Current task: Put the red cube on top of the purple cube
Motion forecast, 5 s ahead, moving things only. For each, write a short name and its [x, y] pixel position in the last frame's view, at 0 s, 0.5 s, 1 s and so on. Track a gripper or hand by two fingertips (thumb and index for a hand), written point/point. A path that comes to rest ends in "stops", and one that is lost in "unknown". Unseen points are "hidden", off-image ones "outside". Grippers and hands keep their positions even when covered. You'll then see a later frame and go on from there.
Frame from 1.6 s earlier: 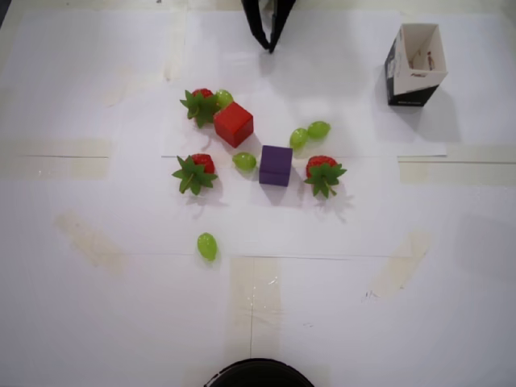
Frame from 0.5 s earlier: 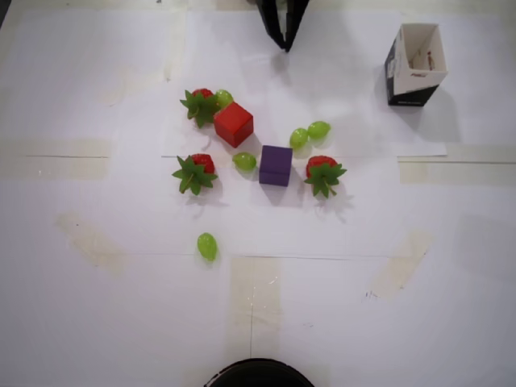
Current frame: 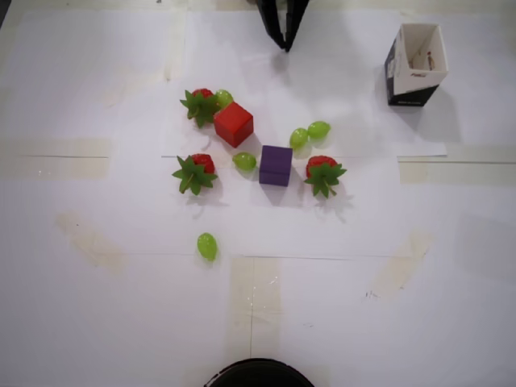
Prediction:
black robot gripper: [283, 48]/[288, 51] outside outside outside [247, 35]/[253, 39] [238, 53]/[245, 55] [230, 71]/[236, 72] [226, 88]/[233, 87] [223, 102]/[235, 94] [218, 117]/[241, 95] [221, 132]/[254, 102]

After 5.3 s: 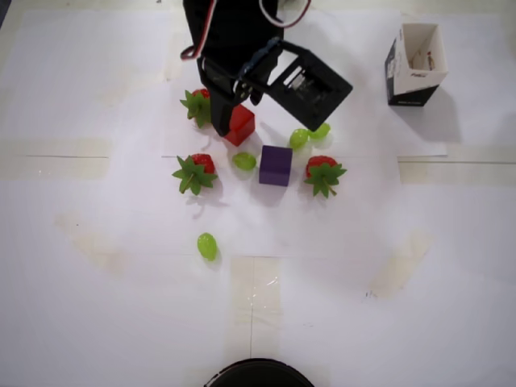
red cube: [236, 124] [236, 124] [236, 124] [237, 124] [245, 113] [252, 103] [265, 103] [272, 113] [273, 126] [274, 140] [275, 148]
black robot gripper: [223, 135]/[256, 104] [215, 140]/[248, 109] [215, 141]/[248, 110] [220, 137]/[249, 110] [226, 125]/[259, 102] [230, 113]/[268, 95] [240, 112]/[284, 98] [247, 123]/[292, 110] [248, 135]/[293, 123] [249, 148]/[294, 137] [250, 156]/[295, 144]

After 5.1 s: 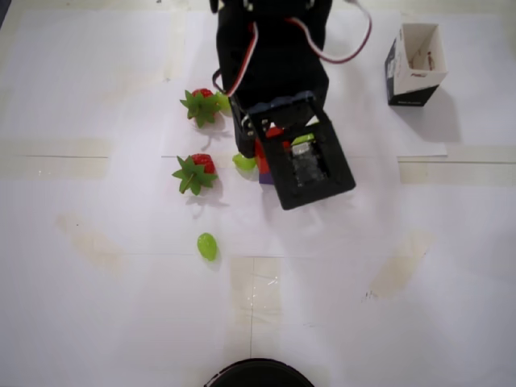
black robot gripper: [250, 157]/[295, 145] [258, 164]/[302, 151] [222, 169]/[302, 151] [225, 149]/[310, 135] [241, 102]/[328, 94] [266, 35]/[299, 31] [275, 29]/[285, 31] outside outside outside outside
human hand: outside outside outside outside outside outside outside outside outside [310, 109]/[271, 150] [311, 128]/[266, 162]

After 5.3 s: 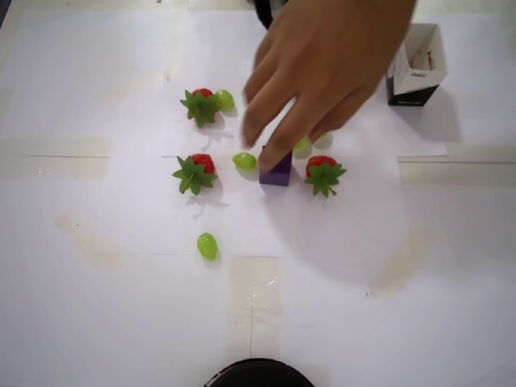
red cube: hidden hidden [343, 69] [343, 69] [343, 69] [343, 69] [343, 69] [343, 69] [343, 69] [340, 64] [336, 59]
purple cube: [276, 165] [271, 140] [268, 120] stops
black robot gripper: [272, 34]/[278, 37] [274, 36]/[279, 39] [280, 33]/[286, 37] [307, 13]/[313, 17] [341, 6]/[346, 9] [361, 25]/[372, 12] [352, 40]/[370, 11] [345, 65]/[363, 19] [337, 79]/[355, 34] [331, 75]/[350, 35] [326, 71]/[346, 37]

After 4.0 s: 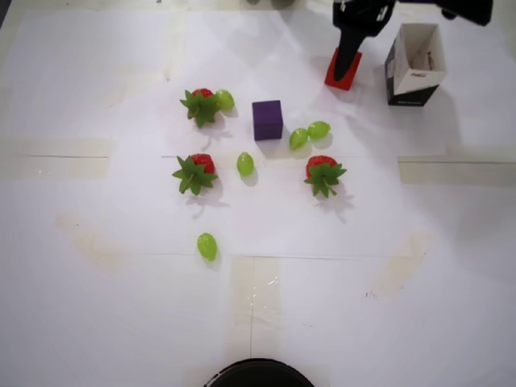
red cube: [343, 69] [340, 64] [336, 59] [333, 55] [323, 67] [307, 85] [292, 91] [275, 92] [268, 96] [272, 104] [272, 106]
black robot gripper: [337, 79]/[355, 34] [331, 75]/[350, 35] [326, 71]/[346, 37] [320, 68]/[341, 39] [306, 78]/[335, 52] [289, 94]/[321, 72] [272, 99]/[309, 81] [254, 98]/[294, 85] [246, 102]/[287, 91] [250, 110]/[291, 98] [249, 112]/[291, 100]

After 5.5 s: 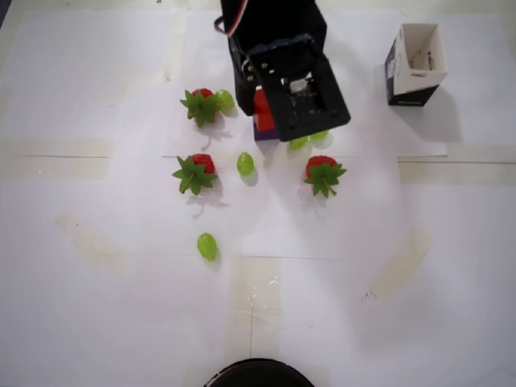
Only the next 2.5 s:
red cube: [272, 108] [269, 102] [265, 96] stops
black robot gripper: [249, 114]/[291, 102] [244, 113]/[289, 100] [239, 111]/[286, 98] [233, 120]/[292, 104] [220, 120]/[293, 105] [214, 109]/[298, 94]

